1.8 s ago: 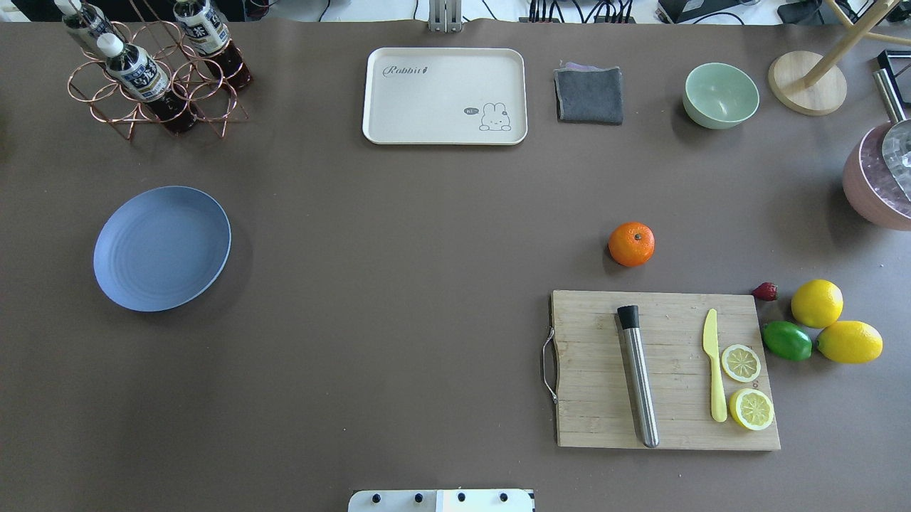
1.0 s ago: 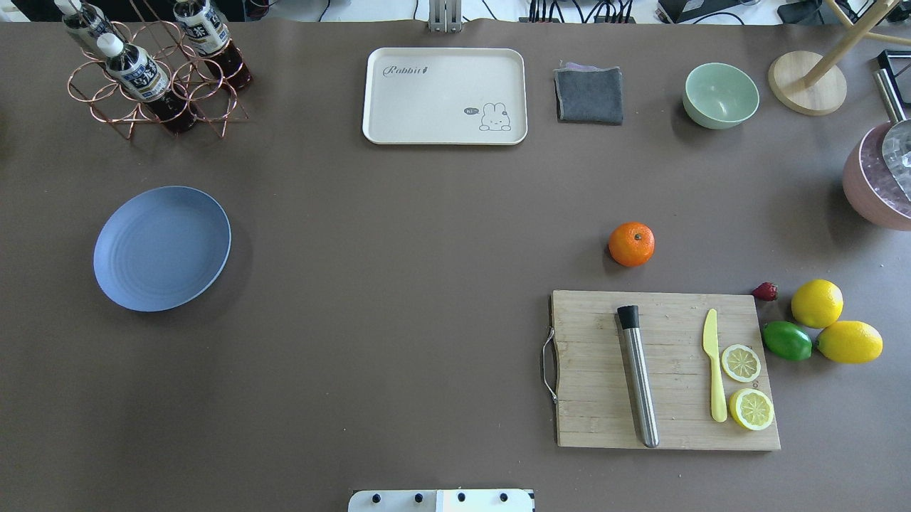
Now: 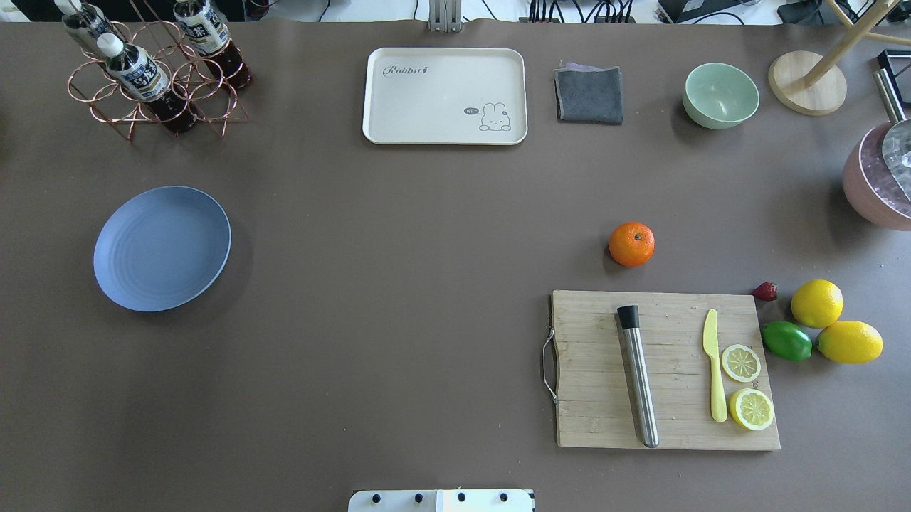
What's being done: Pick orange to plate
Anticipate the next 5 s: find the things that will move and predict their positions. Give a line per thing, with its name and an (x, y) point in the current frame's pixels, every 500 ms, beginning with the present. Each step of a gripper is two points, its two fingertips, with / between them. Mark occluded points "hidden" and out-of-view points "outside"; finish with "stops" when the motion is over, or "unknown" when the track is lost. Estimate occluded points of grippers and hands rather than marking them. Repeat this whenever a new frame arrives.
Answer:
blue plate: (162, 249) (162, 249) (162, 249) (162, 249) (162, 249) (162, 249) (162, 249) (169, 249) (195, 245) (243, 226) (292, 208)
robot's left gripper: outside outside outside outside/(21, 175) (47, 203)/(91, 206) (86, 229)/(128, 231) (99, 239)/(141, 242) (114, 241)/(137, 242) (130, 235)/(132, 235) (135, 194)/(137, 194) (221, 188)/(223, 187)
robot's right gripper: outside outside outside (896, 139)/outside (816, 141)/(867, 149) (793, 144)/(844, 152) (779, 139)/(831, 147) (774, 137)/(826, 146) (773, 136)/(825, 145) (765, 131)/(817, 139) (703, 145)/(755, 152)

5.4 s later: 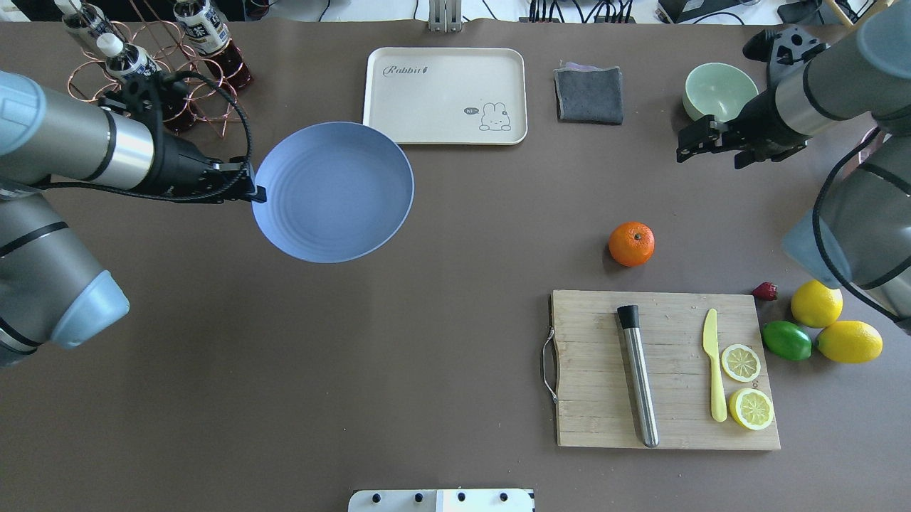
blue plate: (333, 192) (423, 262) (461, 304) (463, 317) stops
orange: (632, 245) (632, 245) (632, 245) (632, 245) (631, 245) (631, 245) (622, 234) (570, 253) (513, 276) (474, 304) (458, 311)
robot's left gripper: (308, 210)/(310, 209) (384, 276)/(386, 276) (395, 316)/(398, 316) (392, 319)/(410, 317) (365, 289)/(415, 282) (361, 280)/(412, 273) (351, 263)/(402, 259) (292, 196)/(346, 202) (218, 156)/(272, 167) (160, 159)/(214, 167) (107, 148)/(161, 158)
robot's right gripper: (647, 182)/(699, 187) (617, 216)/(668, 218) (609, 224)/(659, 225) (605, 223)/(655, 224) (602, 225)/(651, 226) (593, 237)/(643, 238) (592, 232)/(632, 233) (536, 219)/(580, 223) (468, 271)/(512, 275) (447, 294)/(490, 297) (433, 303)/(475, 305)

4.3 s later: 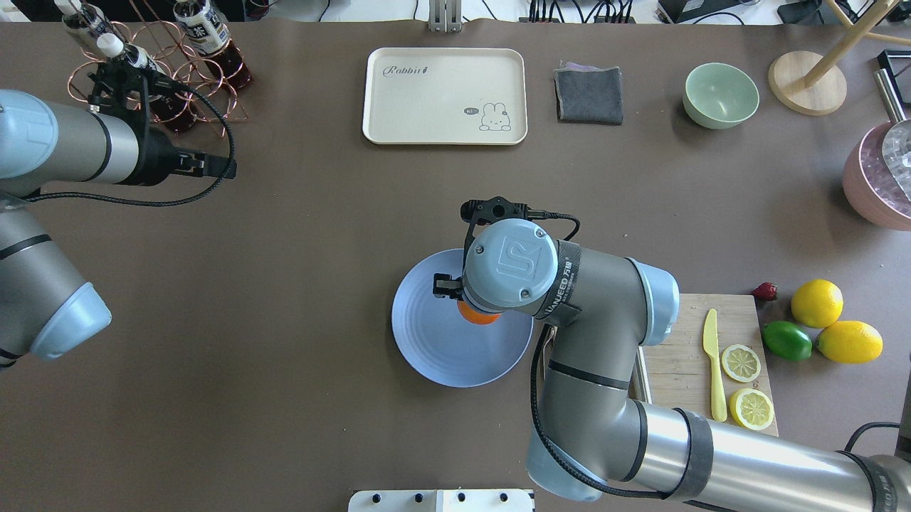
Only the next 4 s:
orange: (480, 302) (464, 309) (458, 310) (460, 306) stops
robot's left gripper: (181, 158)/(234, 167) (128, 155)/(182, 163) (93, 143)/(146, 153) (86, 147)/(140, 156) (8, 153)/(61, 160) outside outside outside outside
robot's right gripper: (453, 290)/(497, 294) (436, 300)/(479, 302) (433, 299)/(476, 301) (446, 273)/(506, 280) (563, 199)/(630, 205) (764, 158)/(830, 149) outside outside outside

